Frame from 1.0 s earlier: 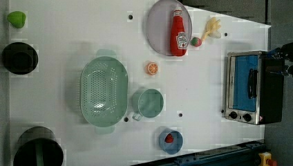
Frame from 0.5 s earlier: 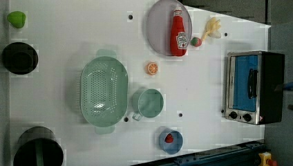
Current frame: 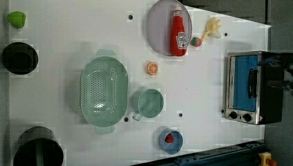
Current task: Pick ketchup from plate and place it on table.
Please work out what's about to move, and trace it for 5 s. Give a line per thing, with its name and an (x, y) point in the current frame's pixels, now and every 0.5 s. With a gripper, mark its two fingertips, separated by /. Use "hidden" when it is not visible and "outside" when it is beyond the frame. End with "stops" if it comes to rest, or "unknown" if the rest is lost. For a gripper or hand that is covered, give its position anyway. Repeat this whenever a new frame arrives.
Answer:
red ketchup bottle: (178, 34) (178, 34) (178, 34) (178, 34) (178, 34) (184, 34) (202, 33) (221, 31) (250, 33) (251, 67) (218, 91)
black robot gripper: (258, 65)/(267, 83) (211, 56)/(224, 71) (191, 51)/(205, 61) (177, 46)/(190, 51) (172, 39)/(182, 42) (173, 34)/(179, 37) (190, 33)/(195, 35) (207, 32)/(211, 34) (234, 34)/(236, 36) (238, 68)/(236, 70) (206, 92)/(208, 94)

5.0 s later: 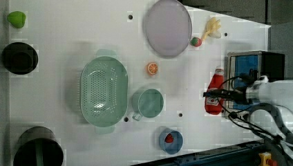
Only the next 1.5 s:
red ketchup bottle: (215, 93) (199, 93) (191, 92) (191, 92)
black robot gripper: (203, 94)/(206, 95) (192, 92)/(198, 95) (202, 84)/(215, 92) (219, 78)/(232, 88)

